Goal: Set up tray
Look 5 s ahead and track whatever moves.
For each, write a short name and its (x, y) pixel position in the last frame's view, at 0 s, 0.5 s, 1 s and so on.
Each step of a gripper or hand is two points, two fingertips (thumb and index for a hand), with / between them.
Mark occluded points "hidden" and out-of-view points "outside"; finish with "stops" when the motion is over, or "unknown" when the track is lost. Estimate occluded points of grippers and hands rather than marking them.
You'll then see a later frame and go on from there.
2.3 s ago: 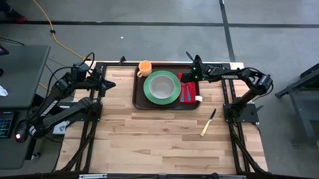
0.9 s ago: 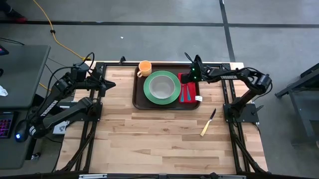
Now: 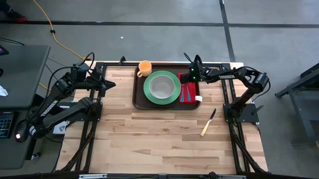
robot's left gripper: (115, 83)/(115, 85) (115, 83)/(115, 85) (115, 83)/(116, 85) (115, 83)/(116, 85) (115, 83)/(116, 85) (115, 84)/(116, 85) (115, 84)/(116, 85) (115, 84)/(116, 85) (115, 84)/(116, 85) (112, 83)/(113, 84) (109, 79)/(110, 80)
robot's right gripper: (184, 78)/(185, 78) (185, 78)/(185, 78) (183, 79)/(183, 79) (182, 79)/(183, 79) (182, 79)/(182, 78) (184, 76)/(185, 75) (191, 77)/(192, 77) (201, 94)/(202, 94) (205, 107)/(206, 107) (207, 112)/(208, 112) (206, 111)/(207, 111)

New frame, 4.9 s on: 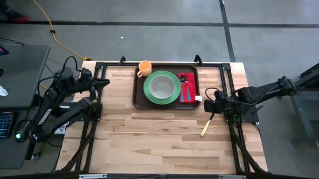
robot's left gripper: (110, 80)/(110, 82) (113, 76)/(113, 78) (114, 79)/(114, 80) (117, 82)/(117, 83) (122, 85)/(123, 86) (125, 89)/(126, 91) stops
robot's right gripper: (206, 111)/(207, 111) (206, 111)/(207, 111) (206, 108)/(207, 108) (206, 107)/(206, 107) (205, 107)/(206, 107) (205, 108)/(206, 108) (207, 121)/(207, 121) (209, 126)/(209, 126) (208, 124)/(210, 124) (206, 125)/(210, 126) (203, 123)/(207, 124)

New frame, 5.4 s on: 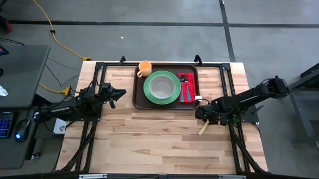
yellow-handled knife: (207, 122) (207, 122) (207, 122) (207, 122) (207, 123) (207, 123) (207, 122) (207, 122) (208, 121) (206, 118) (203, 107)
robot's right gripper: (204, 123)/(208, 124) (206, 124)/(207, 124) (206, 123)/(207, 124) (206, 123)/(206, 123) (206, 119)/(206, 119) (203, 126)/(206, 126) (202, 127)/(205, 127) (204, 128)/(206, 128) (205, 127)/(206, 127) (205, 124)/(206, 125) (202, 112)/(203, 112)

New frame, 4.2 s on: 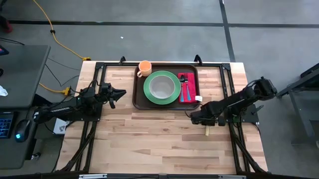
yellow-handled knife: (208, 121) (205, 117) (201, 100) (197, 82) (194, 82) (191, 83) (191, 84) (192, 85) stops
robot's right gripper: (206, 126)/(207, 126) (205, 121)/(206, 121) (201, 105)/(203, 105) (194, 90)/(195, 90) (190, 84)/(191, 84) (189, 86)/(190, 86) (190, 88)/(191, 87) (190, 90)/(191, 90) stops

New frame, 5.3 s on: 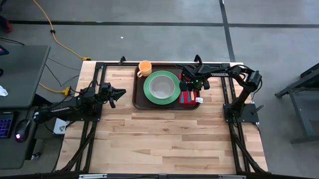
robot's left gripper: (125, 90)/(126, 92) (125, 90)/(126, 92) (125, 89)/(125, 91) (125, 89)/(125, 91) (124, 96)/(123, 98) (125, 98)/(124, 100) (125, 98)/(124, 100) (126, 98)/(126, 100) stops
robot's right gripper: (190, 92)/(192, 92) (189, 90)/(191, 90) (192, 81)/(193, 80) (203, 74)/(205, 74) (206, 79)/(207, 78) (211, 80)/(212, 79) (210, 84)/(211, 82) (206, 90)/(207, 89) (200, 94)/(200, 93) (198, 96)/(199, 95) (198, 97)/(198, 96)

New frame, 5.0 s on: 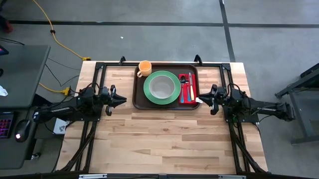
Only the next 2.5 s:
human hand: outside outside outside (4, 137)/(14, 132) (8, 133)/(17, 125) (11, 131)/(20, 122)

